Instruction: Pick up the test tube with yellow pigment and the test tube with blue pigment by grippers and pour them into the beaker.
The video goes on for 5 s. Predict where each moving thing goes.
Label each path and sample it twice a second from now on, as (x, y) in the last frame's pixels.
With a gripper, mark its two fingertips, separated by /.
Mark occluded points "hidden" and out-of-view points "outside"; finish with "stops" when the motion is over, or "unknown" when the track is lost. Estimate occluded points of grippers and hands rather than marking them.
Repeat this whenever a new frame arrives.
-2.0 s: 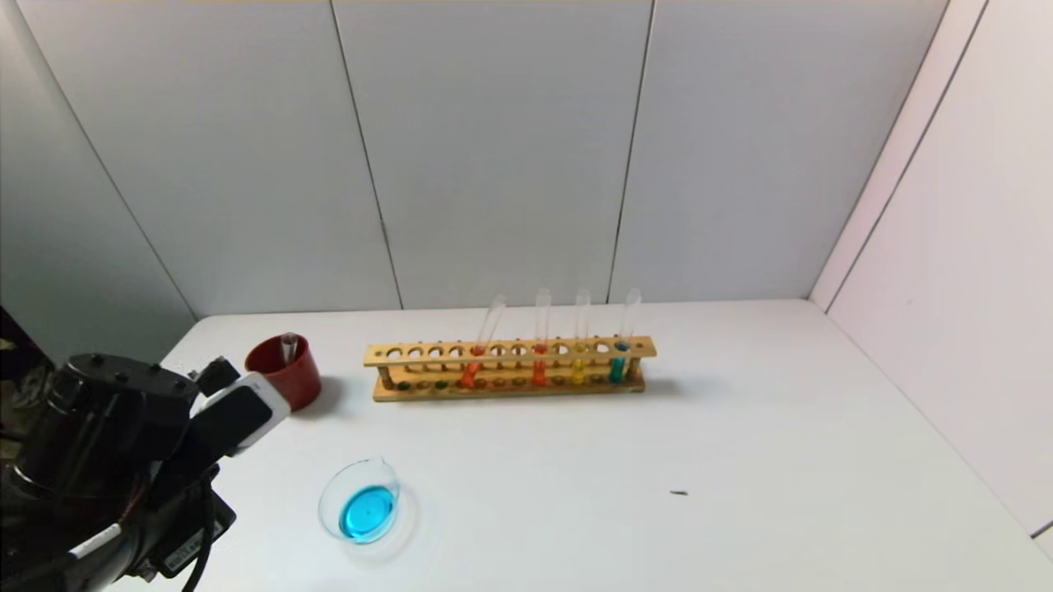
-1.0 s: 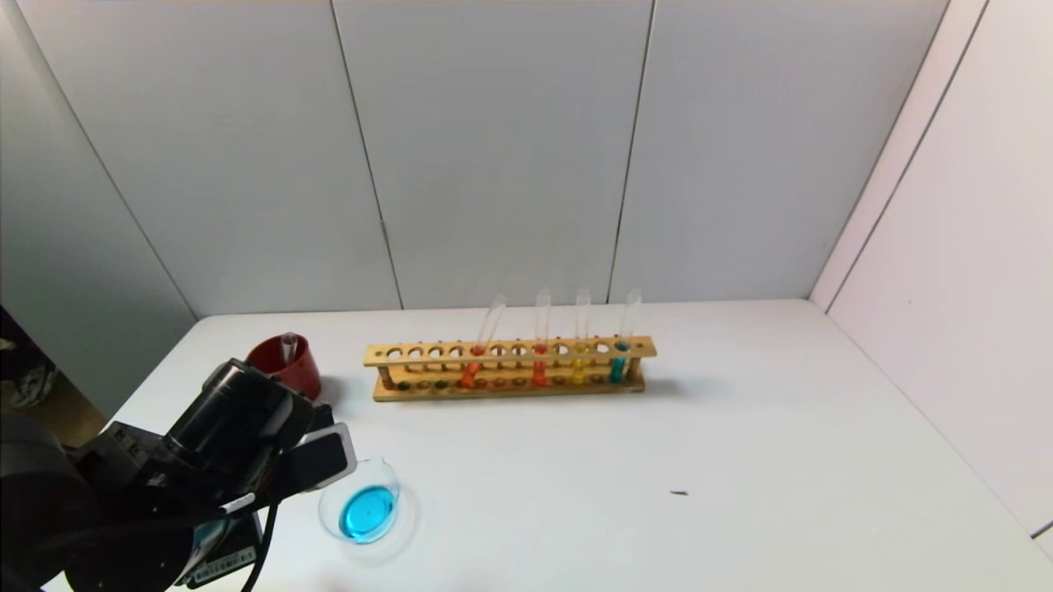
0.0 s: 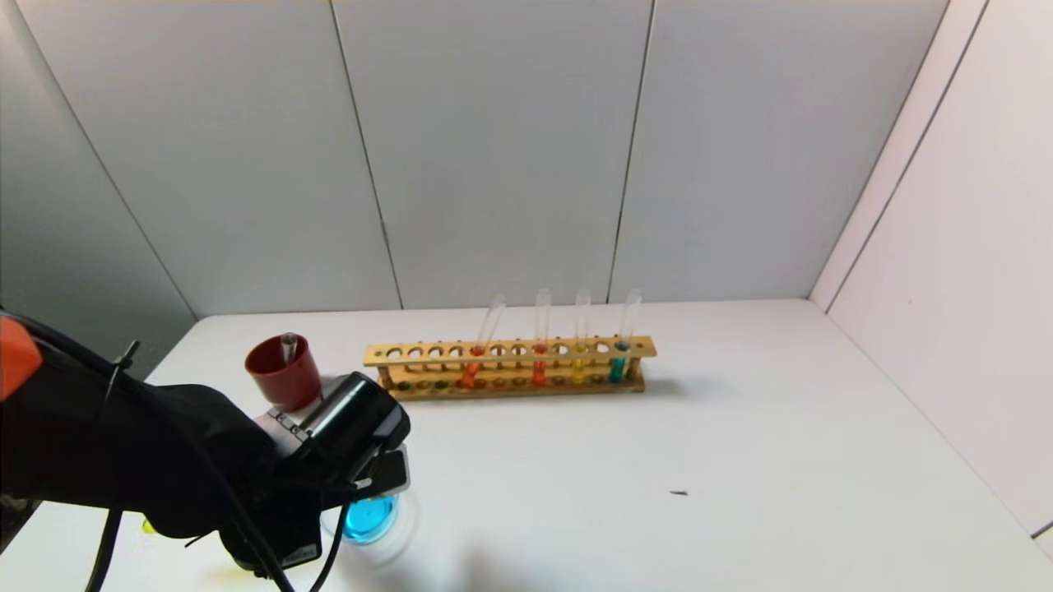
test tube with yellow pigment: (239, 503) (241, 507) (245, 507) (253, 499) (265, 496) (265, 495) (264, 493) (262, 492) (254, 496) (240, 488) (226, 427)
robot's left gripper: (294, 486)/(295, 500) (290, 499)/(289, 514) (296, 495)/(295, 509) (304, 487)/(302, 502) (314, 489)/(312, 503) (311, 489)/(308, 503) (316, 490)/(313, 504) (322, 478)/(320, 492) (312, 476)/(315, 490) (302, 440)/(312, 450) (258, 378)/(271, 385)

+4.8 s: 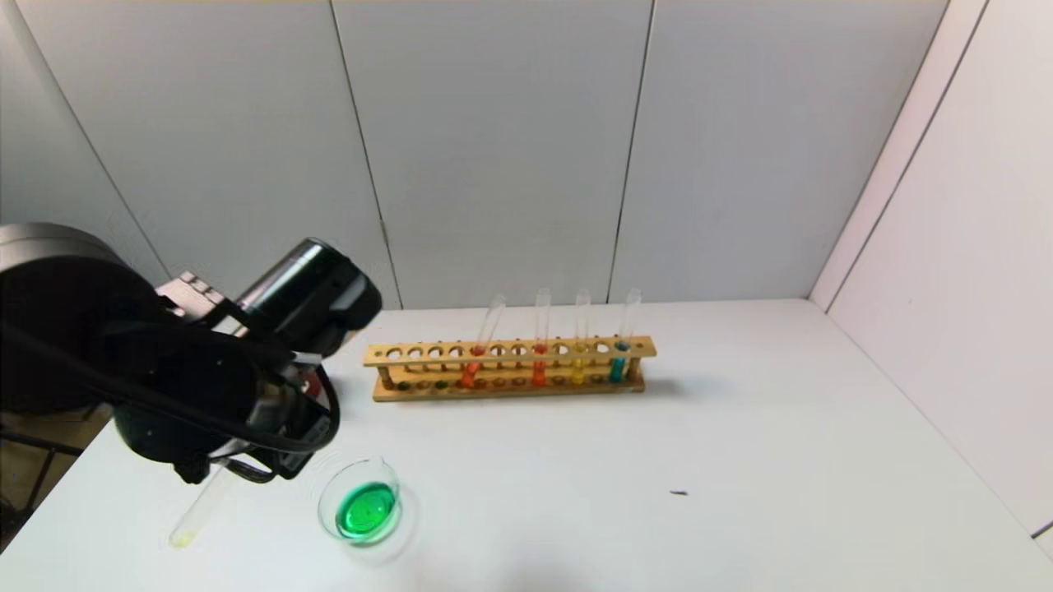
test tube with yellow pigment: (227, 465) (224, 372) (196, 322) (222, 305) (245, 299) (267, 301) (276, 316) (272, 339) (269, 348) stops
robot's left gripper: (278, 409)/(291, 418) (242, 317)/(257, 322) (199, 277)/(214, 279) (222, 266)/(235, 268) (245, 265)/(258, 266) (271, 264)/(282, 265) (283, 272)/(295, 273) (276, 288)/(287, 290) (250, 283)/(294, 286) (210, 271)/(293, 277) (98, 243)/(212, 250)

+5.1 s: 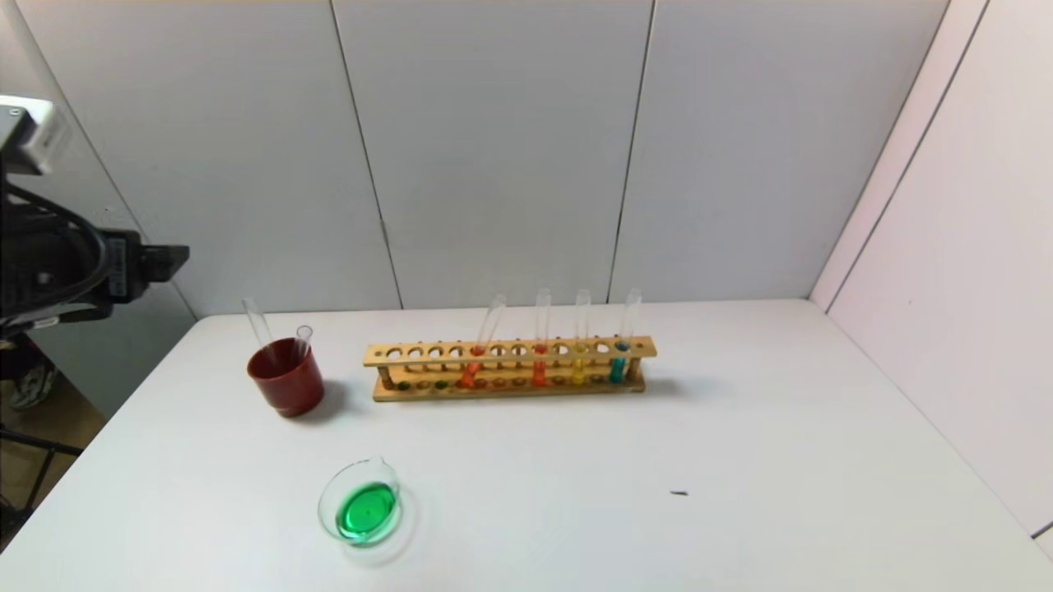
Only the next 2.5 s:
robot's left gripper: (70, 245)/(192, 252) outside outside outside outside outside

